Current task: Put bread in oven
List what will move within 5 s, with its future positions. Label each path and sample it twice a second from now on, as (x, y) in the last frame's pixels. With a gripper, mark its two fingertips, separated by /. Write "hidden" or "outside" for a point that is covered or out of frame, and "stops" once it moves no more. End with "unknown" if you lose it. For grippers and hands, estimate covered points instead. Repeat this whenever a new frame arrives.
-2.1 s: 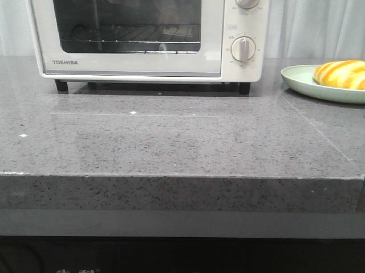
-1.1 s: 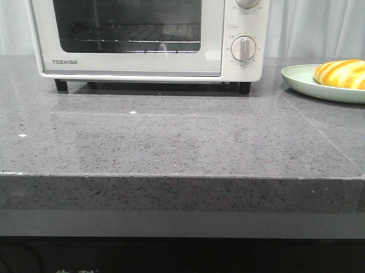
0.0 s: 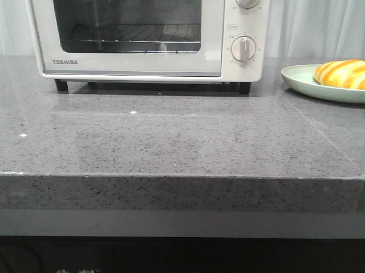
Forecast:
oven door with glass window: (128, 35) (128, 35) (128, 35) (128, 35) (126, 36) (119, 40) (117, 88) (117, 97) stops
golden croissant bread: (344, 75) (344, 75) (344, 75) (344, 75) (344, 75) (344, 75) (344, 75) (344, 75) (344, 75) (344, 75) (341, 51)
right gripper: outside outside outside outside outside outside outside outside outside (339, 87)/(353, 80) (342, 62)/(355, 56)

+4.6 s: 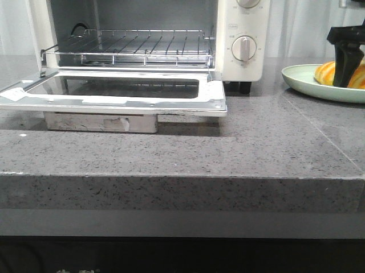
golden croissant bread: (344, 75) (340, 46) (337, 18) (329, 2) (196, 7) (160, 20) (154, 28) (152, 30) stops
right gripper: (339, 87)/(353, 80) (343, 57)/(355, 52) (346, 28)/(357, 23) (323, 4)/(348, 12) (192, 19)/(232, 17) (155, 37)/(192, 35) (144, 47)/(182, 47) (125, 28)/(179, 30) (107, 3)/(174, 7) outside outside

